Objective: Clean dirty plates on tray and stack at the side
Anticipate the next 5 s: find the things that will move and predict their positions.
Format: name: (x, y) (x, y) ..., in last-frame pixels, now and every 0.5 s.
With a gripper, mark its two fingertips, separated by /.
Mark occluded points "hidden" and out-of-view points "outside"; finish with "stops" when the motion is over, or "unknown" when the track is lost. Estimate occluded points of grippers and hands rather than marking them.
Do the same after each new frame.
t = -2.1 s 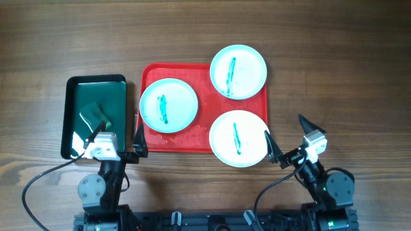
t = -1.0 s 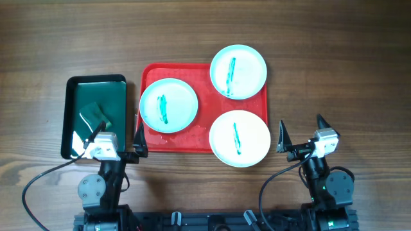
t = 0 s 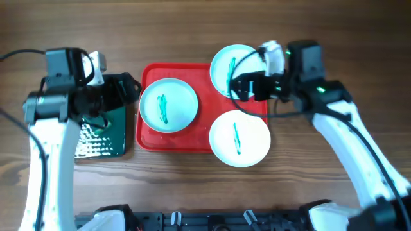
light teal plate: (168, 105) (168, 105) (168, 105) (168, 105) (168, 105) (168, 105) (171, 108) stops
green sponge: (95, 117) (95, 117) (95, 117) (96, 118) (97, 120) (97, 120) (107, 113) (139, 104) (174, 118) (182, 119) (181, 107)
robot's left gripper: (109, 98)/(139, 86) (92, 121)/(113, 104) (76, 127)/(94, 113) (83, 120)/(92, 113) (92, 122)/(98, 118) (94, 121)/(99, 117) (103, 118)/(103, 118) (141, 97)/(141, 97) (175, 114)/(175, 114) (165, 111)/(165, 111) (169, 88)/(169, 88)
robot's right gripper: (229, 81)/(254, 77) (189, 86)/(207, 83) (194, 103)/(200, 103) (196, 103)/(196, 103) (195, 103)/(196, 103) (195, 103)/(196, 103) (196, 103)/(196, 103) stops

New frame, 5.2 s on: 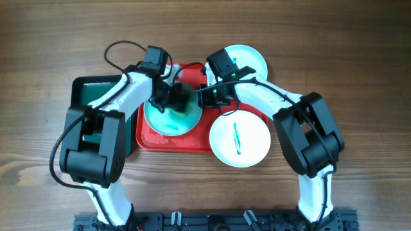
light teal plate: (173, 108) (171, 107) (170, 106) (169, 105) (171, 107) (182, 103) (180, 104) (175, 108) (175, 116) (174, 109) (174, 102)
green sponge: (180, 103) (174, 102) (167, 101) (161, 99) (143, 96) (113, 110) (103, 113) stops
robot's left gripper: (183, 103)/(184, 103) (151, 104)/(151, 104) (185, 113)/(185, 113) (155, 98)/(155, 98) (169, 106)/(169, 106) (109, 105)/(109, 105) (98, 107)/(98, 107) stops
robot's right gripper: (199, 105)/(199, 105) (196, 106)/(197, 106) (198, 105)/(198, 105) (196, 105)/(196, 105) (198, 105)/(198, 105) (210, 98)/(211, 98) (201, 77)/(201, 77) (205, 85)/(205, 85) (180, 98)/(194, 88) (191, 98)/(192, 98) (187, 97)/(205, 92)

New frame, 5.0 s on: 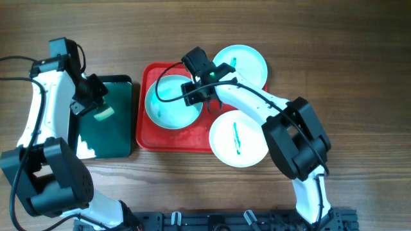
light teal plate: (174, 102) (173, 102) (171, 102) (170, 100) (170, 97) (171, 99) (170, 100) (169, 100) (169, 101) (178, 90) (191, 72)
green sponge: (103, 111) (104, 108) (122, 102) (152, 100) (159, 101) (179, 106) (183, 109) (162, 105) (127, 102) (102, 98) (105, 95)
robot's left gripper: (100, 105)/(100, 105) (100, 103)/(100, 103) (115, 96)/(115, 96) (158, 106)/(158, 106) (155, 92)/(155, 92) (182, 100)/(183, 100) (185, 107)/(186, 107) (149, 100)/(149, 100) (134, 87)/(134, 87) (97, 90)/(98, 90) (101, 88)/(101, 88)
robot's right gripper: (187, 97)/(205, 92) (195, 94)/(200, 93) (199, 101)/(199, 101) (197, 100)/(197, 100) (197, 99)/(198, 99) (198, 99)/(198, 99) (197, 99)/(197, 99) (196, 99)/(196, 99) (195, 100)/(195, 100) (213, 76)/(214, 75) (203, 70)/(203, 70)

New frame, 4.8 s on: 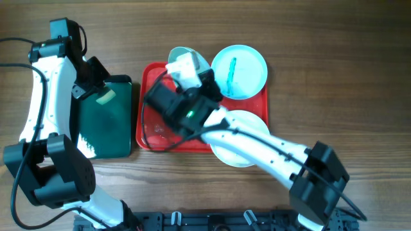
light teal plate: (191, 72) (192, 73) (224, 80) (295, 80) (306, 101) (304, 100) stops
white plate: (240, 139) (240, 139) (240, 139) (240, 139) (239, 139) (237, 140) (235, 141) (216, 130) (187, 112) (184, 111) (182, 110)
green sponge: (105, 95) (105, 95) (106, 96) (106, 98) (106, 97) (106, 97) (105, 97) (105, 96) (105, 96) (105, 96) (133, 105)
robot's left gripper: (101, 88)/(101, 88) (101, 88)/(101, 88) (101, 91)/(102, 91) (102, 91)/(102, 91) (101, 91)/(102, 91) (101, 91)/(101, 91) (101, 90)/(101, 90) (101, 90)/(101, 90) (101, 89)/(101, 89) (102, 88)/(103, 88) (160, 90)/(160, 90)
robot's right gripper: (210, 69)/(211, 69) (205, 69)/(205, 69) (219, 72)/(220, 71) (346, 96)/(346, 96) (323, 114)/(327, 117) (275, 122)/(281, 125) (268, 140)/(271, 140) (240, 131)/(240, 131) (216, 117)/(217, 117) (209, 110)/(210, 110) (208, 111)/(208, 111)

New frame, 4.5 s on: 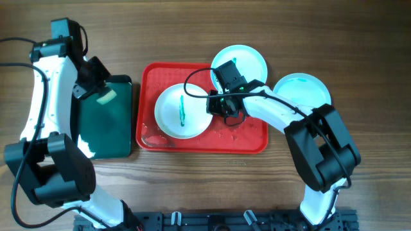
white plate: (184, 111) (182, 110) (180, 109) (179, 107) (178, 103) (180, 102) (176, 109) (178, 104) (179, 106) stops
green sponge: (105, 96) (133, 105) (161, 113) (179, 118) (164, 105) (183, 100) (176, 114) (174, 103) (184, 105) (170, 102) (179, 103)
robot's left gripper: (102, 88)/(103, 88) (160, 90)/(160, 90) (184, 102)/(184, 102) (171, 111)/(171, 111) (157, 95)/(157, 95) (194, 97)/(194, 97) (172, 113)/(172, 113) (182, 85)/(182, 85) (193, 116)/(193, 116) (168, 88)/(168, 88) (190, 107)/(190, 107)

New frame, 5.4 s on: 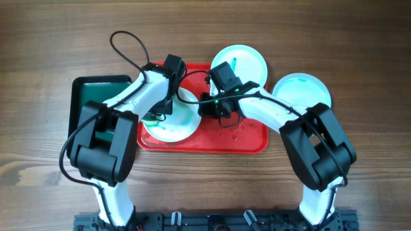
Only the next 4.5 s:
white plate: (171, 114) (175, 110) (189, 103) (200, 83) (206, 76) (202, 88) (224, 96) (309, 96) (303, 98) (301, 99)
green sponge: (152, 118) (128, 94) (104, 96) (109, 96) stops
robot's left gripper: (149, 113)/(149, 113) (123, 83)/(123, 83) (101, 88)/(101, 88) (105, 87)/(105, 87) stops
robot's right gripper: (201, 112)/(201, 112) (203, 112)/(204, 112) (217, 99)/(217, 99) (223, 78)/(223, 78) (225, 71)/(225, 71) (219, 85)/(219, 85) (250, 85)/(250, 85) (335, 110)/(336, 110) (317, 110)/(328, 118) (257, 80)/(273, 86)

